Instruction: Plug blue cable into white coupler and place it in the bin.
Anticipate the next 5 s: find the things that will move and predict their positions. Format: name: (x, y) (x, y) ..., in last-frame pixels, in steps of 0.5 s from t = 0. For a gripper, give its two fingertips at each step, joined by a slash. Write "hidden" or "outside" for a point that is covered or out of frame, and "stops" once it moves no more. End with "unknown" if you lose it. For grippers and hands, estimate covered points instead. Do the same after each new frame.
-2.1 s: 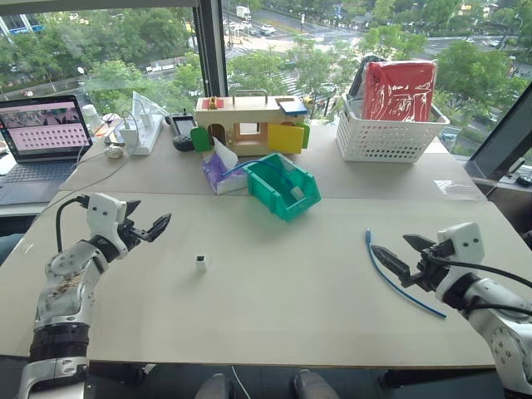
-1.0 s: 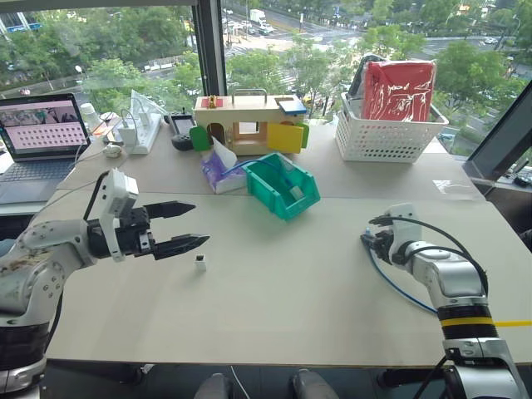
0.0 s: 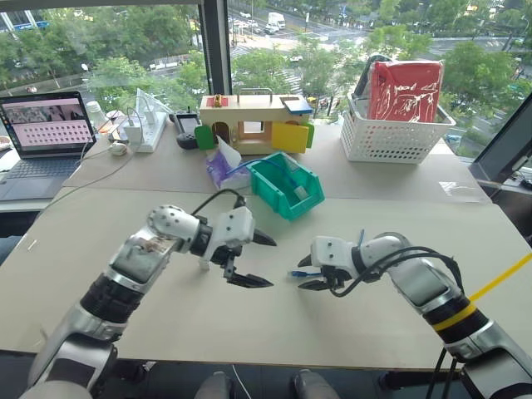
blue network cable: (336, 266) (337, 266) (340, 267) (343, 268) (348, 263) (351, 259) (352, 258) (354, 257) (359, 251) (360, 237) (355, 217)
left gripper: (277, 245)/(274, 285) (286, 259)/(284, 289) (295, 265)/(295, 283) (304, 271)/(306, 278) (315, 267)/(318, 273) (322, 266)/(325, 272) (324, 266)/(326, 272) (323, 264)/(327, 274) (283, 218)/(297, 239) (209, 192)/(234, 204) (181, 250)/(213, 253)
right gripper: (298, 287)/(298, 265) (308, 286)/(315, 260) (317, 287)/(332, 265) (327, 289)/(349, 269) (325, 283)/(333, 268) (327, 272)/(323, 252) (327, 270)/(325, 258) (329, 268)/(328, 262) (334, 261)/(333, 256) (334, 252)/(333, 247) (330, 238)/(330, 233)

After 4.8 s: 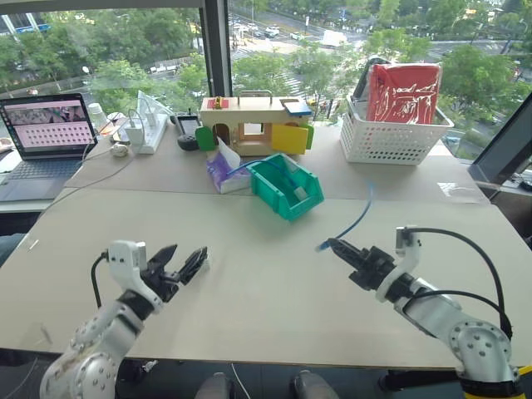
blue network cable: (355, 223) (349, 214) (315, 225) (298, 228) (305, 223) (323, 201) (328, 207) (329, 221) (328, 228) (324, 227) (307, 224)
white coupler: (201, 263) (202, 263) (203, 262) (206, 261) (212, 258) (269, 275) (289, 277) (295, 273) (299, 271) (297, 271) (293, 272)
left gripper: (177, 244)/(207, 247) (187, 256)/(220, 260) (194, 259)/(225, 260) (194, 264)/(226, 265) (207, 258)/(222, 258) (268, 275)/(275, 281) (287, 278)/(293, 285) (293, 275)/(300, 281) (296, 273)/(303, 279) (293, 273)/(301, 279) (290, 274)/(297, 280)
right gripper: (329, 244)/(329, 239) (329, 239)/(329, 234) (323, 270)/(324, 265) (324, 283)/(325, 277) (330, 275)/(332, 269) (326, 254)/(329, 249) (319, 253)/(322, 247) (312, 257)/(314, 251) (308, 260)/(310, 254) (304, 260)/(307, 254) (297, 261)/(300, 256)

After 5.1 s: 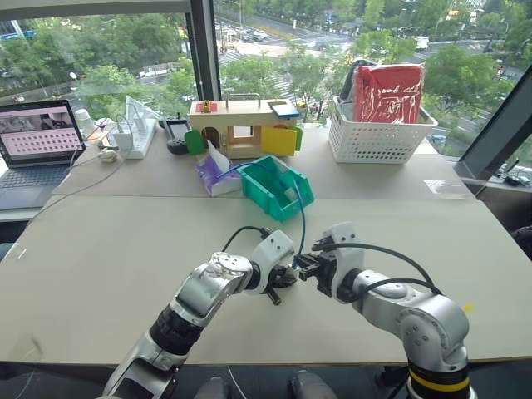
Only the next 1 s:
blue network cable: (303, 224) (308, 186) (314, 140)
white coupler: (292, 272) (293, 233) (295, 184)
left gripper: (289, 274)/(297, 280) (280, 279)/(292, 291) (270, 285)/(287, 306)
right gripper: (295, 262)/(298, 256) (297, 221)/(300, 215) (300, 169)/(304, 164)

